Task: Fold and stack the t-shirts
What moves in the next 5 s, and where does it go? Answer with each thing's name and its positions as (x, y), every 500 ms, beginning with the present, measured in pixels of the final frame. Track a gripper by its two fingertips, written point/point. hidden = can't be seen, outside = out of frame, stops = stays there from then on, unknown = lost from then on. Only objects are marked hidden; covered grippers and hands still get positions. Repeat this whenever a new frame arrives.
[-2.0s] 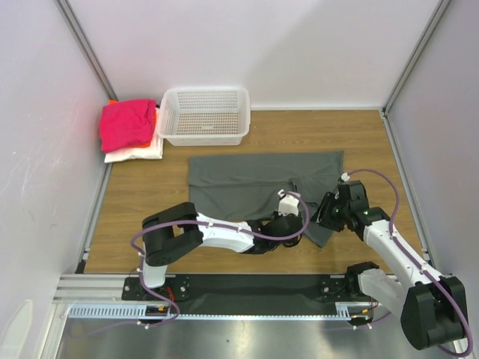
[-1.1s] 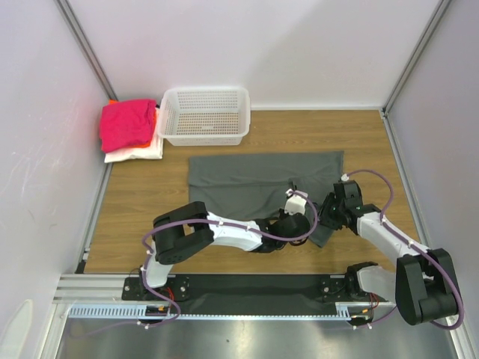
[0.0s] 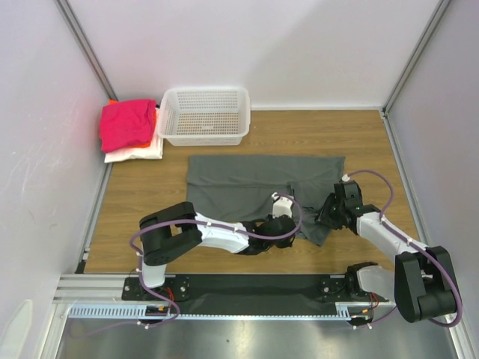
robot's left gripper: (292, 234)/(292, 234) (290, 224)/(295, 226) (295, 227)/(298, 229) (294, 227)/(300, 231) (293, 229)/(294, 229) (289, 235)/(290, 236) (280, 221)/(289, 224) (288, 224)/(296, 228) (285, 232)/(292, 236) (288, 230)/(294, 235) (291, 231)/(296, 236)
robot's right gripper: (316, 219)/(321, 221) (319, 223)/(323, 226) (319, 225)/(324, 227) (319, 225)/(324, 227) (319, 225)/(324, 227) (319, 225)/(324, 227) (319, 225)/(323, 227) (309, 225)/(310, 226) (304, 236)/(305, 236) (307, 233)/(308, 234) (309, 235)/(310, 235)

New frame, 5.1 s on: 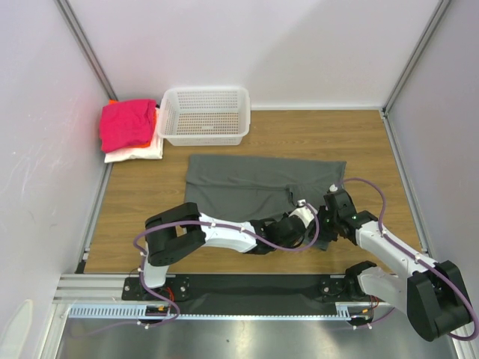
robot's left gripper: (291, 232)/(296, 237) (293, 234)/(293, 234) (285, 240)/(285, 240) (282, 240)/(282, 240) (282, 234)/(289, 240) (288, 231)/(296, 238) (271, 236)/(281, 247) (276, 234)/(289, 248) (269, 230)/(282, 240) (260, 232)/(273, 241) (269, 236)/(283, 249)

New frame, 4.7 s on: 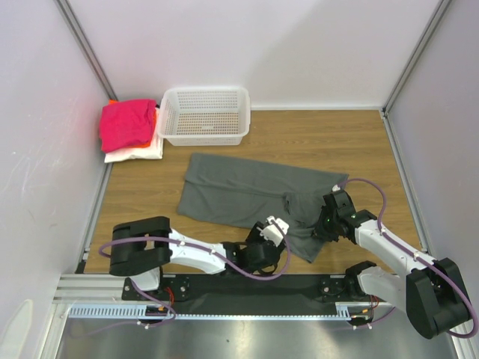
robot's left gripper: (263, 235)/(277, 246) (272, 237)/(286, 250) (280, 239)/(282, 240) (280, 246)/(280, 246) (272, 250)/(278, 256) (242, 192)/(260, 197) (202, 193)/(215, 190) (187, 206)/(200, 200) (179, 209)/(193, 201) (177, 217)/(190, 209) (177, 218)/(189, 211)
robot's right gripper: (312, 235)/(314, 236) (312, 235)/(314, 236) (312, 235)/(314, 236) (313, 235)/(314, 236) (307, 219)/(312, 221) (320, 212)/(328, 216) (318, 198)/(325, 201) (315, 184)/(321, 187) (309, 172)/(318, 176) (315, 188)/(326, 194) (321, 209)/(333, 217)

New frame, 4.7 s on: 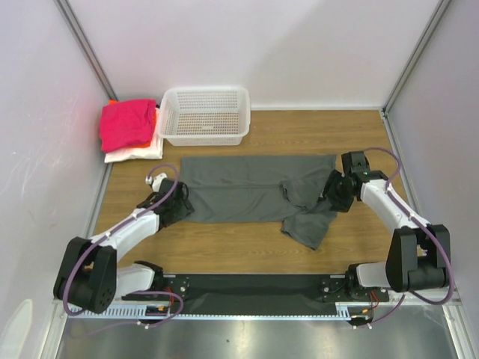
dark gray t-shirt: (264, 192) (264, 192) (264, 192) (263, 192) (259, 188) (256, 182) (256, 178) stops
robot's left gripper: (176, 217)/(189, 209) (181, 218)/(187, 214) (185, 215)/(185, 215) (184, 216)/(184, 216) (179, 211)/(179, 211) (178, 190)/(178, 190) (181, 175)/(181, 175) (180, 172)/(180, 172) (179, 172)/(179, 172) (175, 168)/(183, 165) (172, 164)/(190, 157)
robot's right gripper: (318, 201)/(330, 208) (320, 225)/(332, 234) (315, 233)/(324, 241) (320, 238)/(320, 238) (320, 211)/(320, 211) (319, 178)/(319, 178) (314, 164)/(314, 164) (315, 164)/(315, 164) (314, 161)/(314, 161) (309, 157)/(313, 160) (307, 142)/(320, 151)

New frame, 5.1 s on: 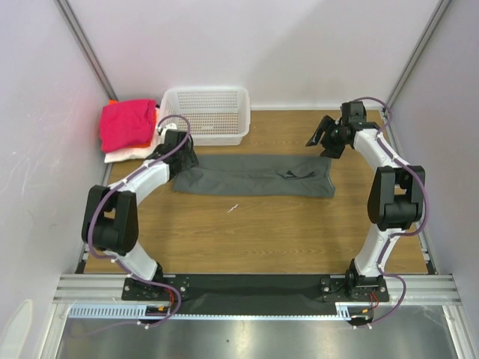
robot's left gripper: (177, 167)/(193, 161) (179, 166)/(185, 163) (177, 167)/(179, 166) (168, 166)/(180, 160) (185, 173)/(197, 166) (182, 177)/(190, 167) (181, 175)/(188, 163) stops
robot's right gripper: (308, 145)/(321, 154) (308, 157)/(320, 165) (308, 156)/(320, 164) (305, 156)/(318, 165) (300, 158)/(313, 166) (298, 163)/(311, 170) (287, 166)/(300, 172) (273, 175)/(288, 180) (270, 156)/(284, 160) (276, 139)/(291, 143) (306, 161)/(320, 166)

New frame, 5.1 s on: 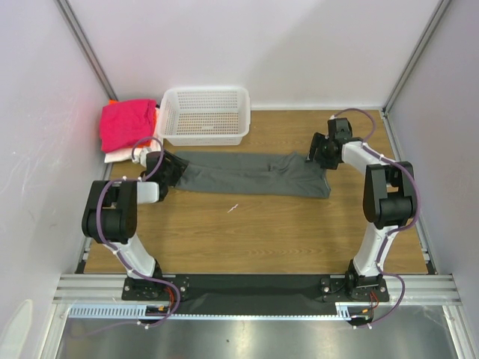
dark gray t-shirt: (251, 174) (251, 174) (251, 174) (251, 173) (251, 173) (251, 173) (251, 173) (256, 169) (255, 170) (260, 172) (264, 174)
robot's left gripper: (180, 174)/(187, 162) (180, 174)/(187, 162) (179, 174)/(186, 162) (178, 174)/(186, 162) (179, 172)/(188, 161) (188, 153)/(200, 145) (195, 161)/(208, 153) (187, 168)/(200, 158) (184, 173)/(196, 163) (192, 196)/(205, 187) (205, 213)/(220, 205)
robot's right gripper: (306, 161)/(320, 166) (307, 168)/(317, 171) (310, 173)/(313, 174) (317, 174)/(317, 174) (308, 164)/(314, 166) (277, 157)/(283, 159) (270, 160)/(276, 161) (278, 155)/(284, 157) (285, 145)/(294, 149) (296, 169)/(306, 173) (299, 149)/(308, 153)

